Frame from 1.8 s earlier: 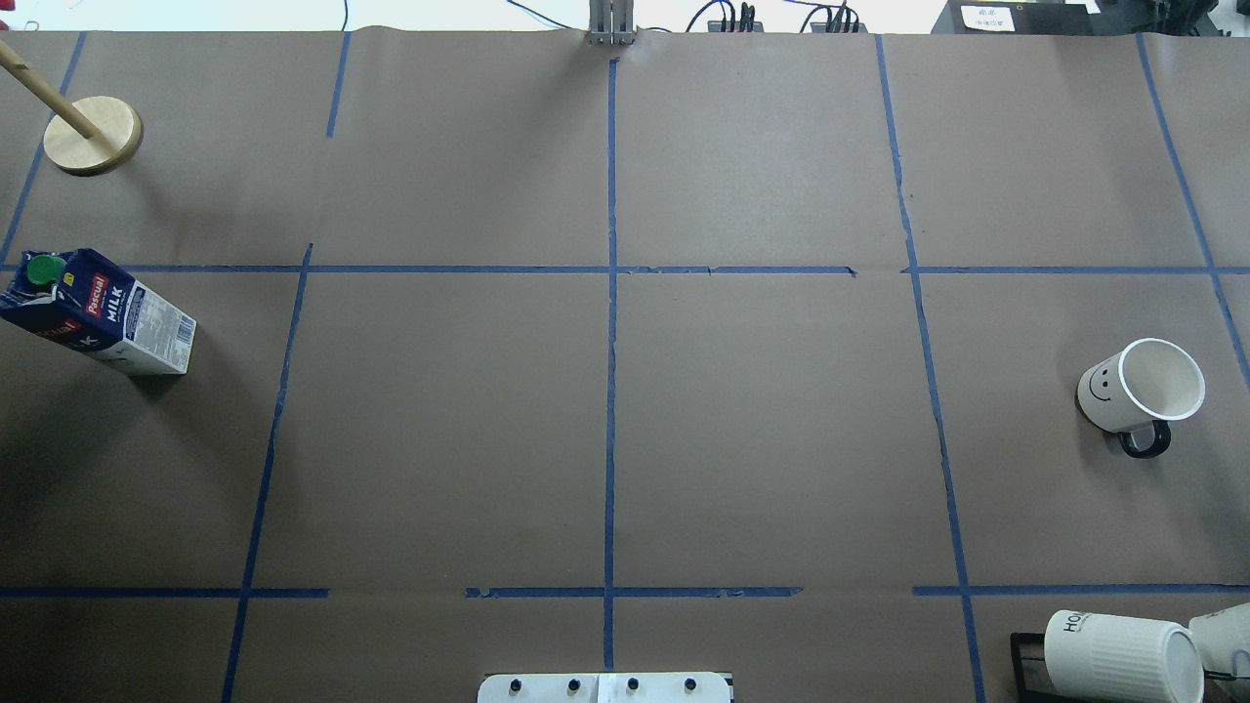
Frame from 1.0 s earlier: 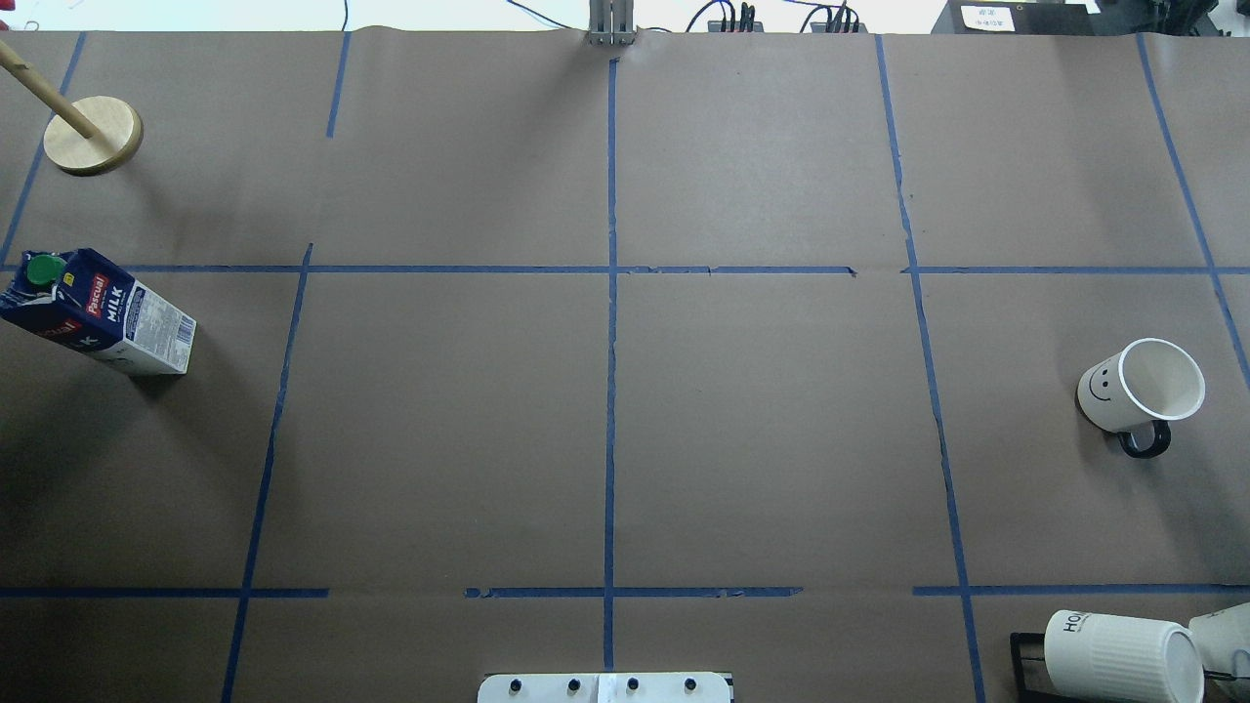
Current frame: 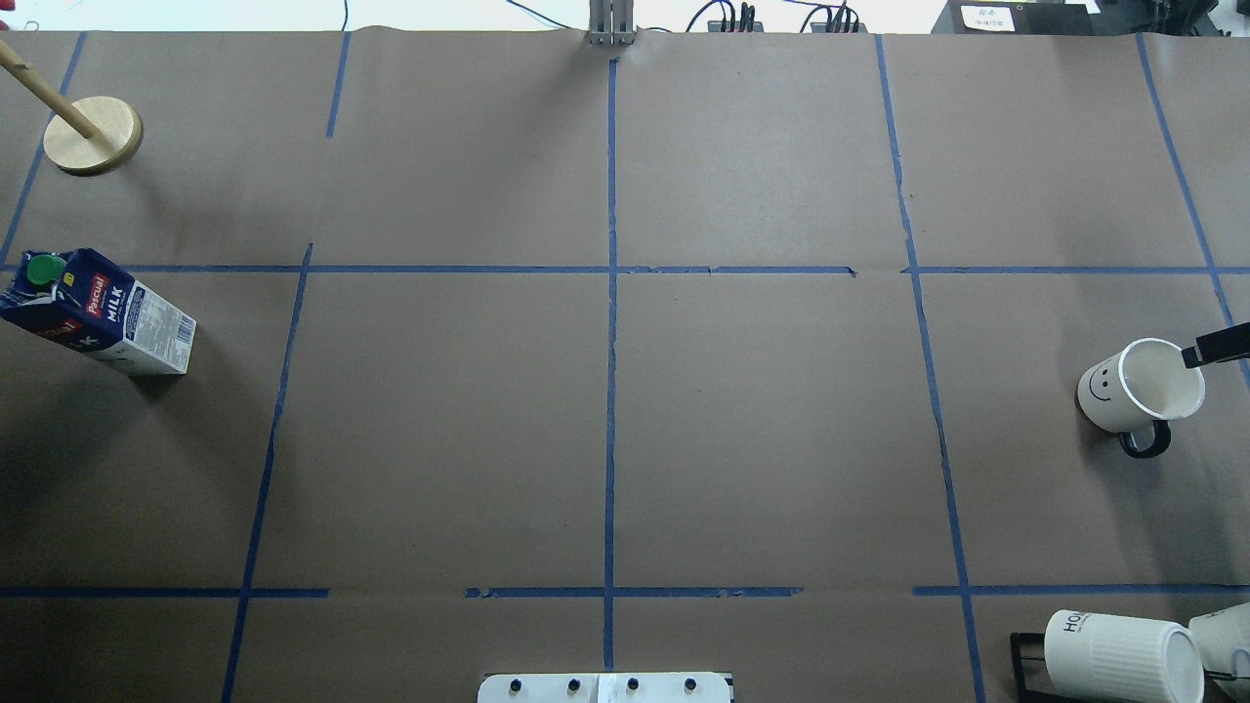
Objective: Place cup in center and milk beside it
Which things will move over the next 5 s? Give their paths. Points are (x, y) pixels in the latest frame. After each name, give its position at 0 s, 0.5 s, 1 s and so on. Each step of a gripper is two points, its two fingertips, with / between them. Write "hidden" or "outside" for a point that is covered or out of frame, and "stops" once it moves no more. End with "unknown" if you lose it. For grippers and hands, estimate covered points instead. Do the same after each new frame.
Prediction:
white mug with black handle: (1141, 391) (1141, 391) (1138, 389) (1090, 356) (1029, 323) (840, 287) (672, 260) (644, 283) stops
robot's right gripper: (1186, 358)/outside (1155, 375)/(1219, 369) (1144, 383)/(1182, 381) (1149, 380)/(1153, 379) (1050, 313)/(1053, 313) (843, 260)/(847, 260) (705, 258)/(708, 258) (680, 284)/(683, 284) (668, 286)/(689, 287) (646, 256)/(712, 262) (747, 183)/(827, 188)

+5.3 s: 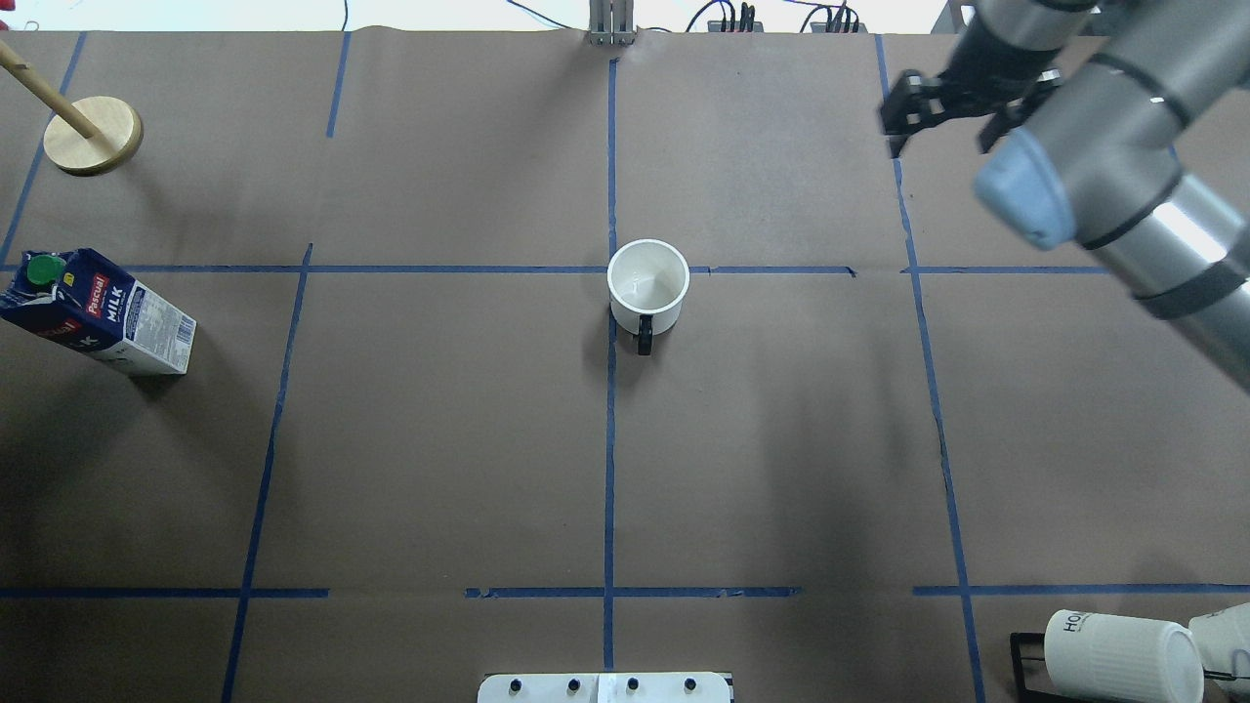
blue and white milk carton: (102, 312) (102, 312) (102, 312) (102, 312) (102, 312) (102, 312) (120, 295) (149, 268) (332, 242) (478, 249) (559, 263)
robot's left gripper: outside outside outside outside outside/(35, 255) outside/(79, 287) (29, 296)/(90, 298) (99, 246)/(136, 247) (266, 204)/(308, 203) (481, 212)/(520, 210) (531, 241)/(570, 239)
robot's right gripper: (890, 154)/(972, 150) (1193, 188)/outside outside outside stops

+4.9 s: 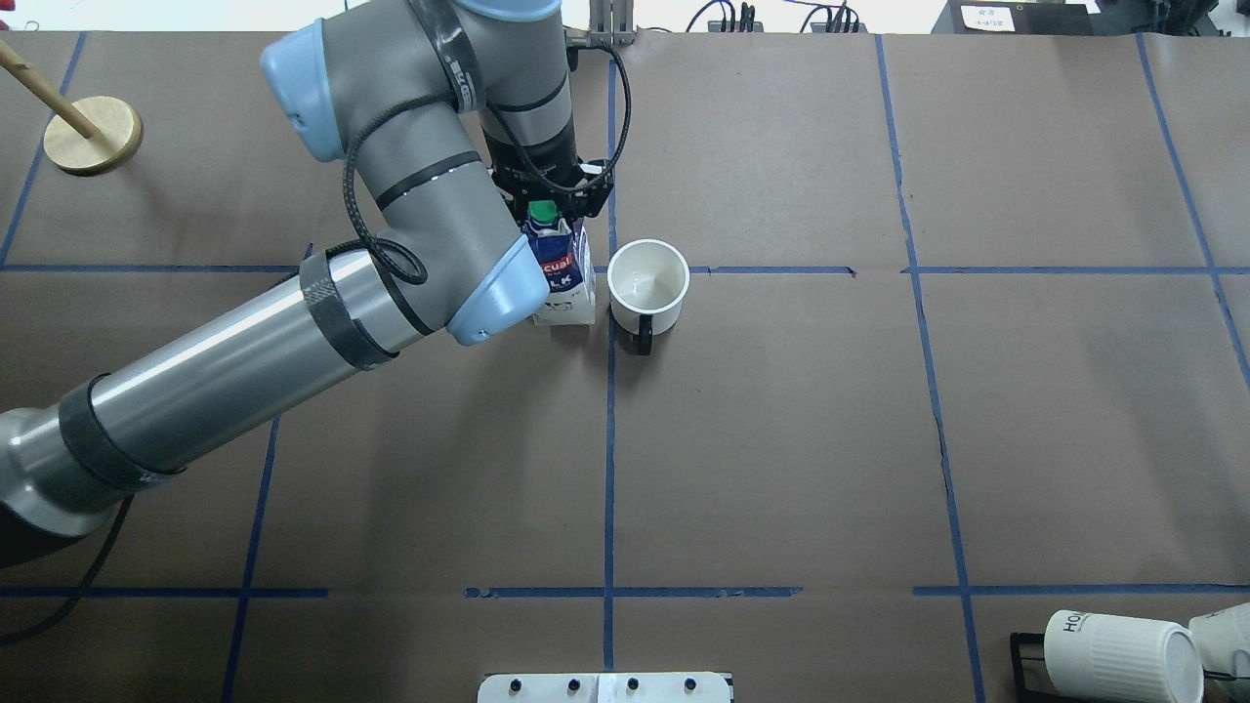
robot's left gripper: (528, 233)/(566, 231) (520, 248)/(584, 246) (493, 218)/(577, 218) (265, 164)/(356, 172) outside/(2, 193) outside outside outside outside stops

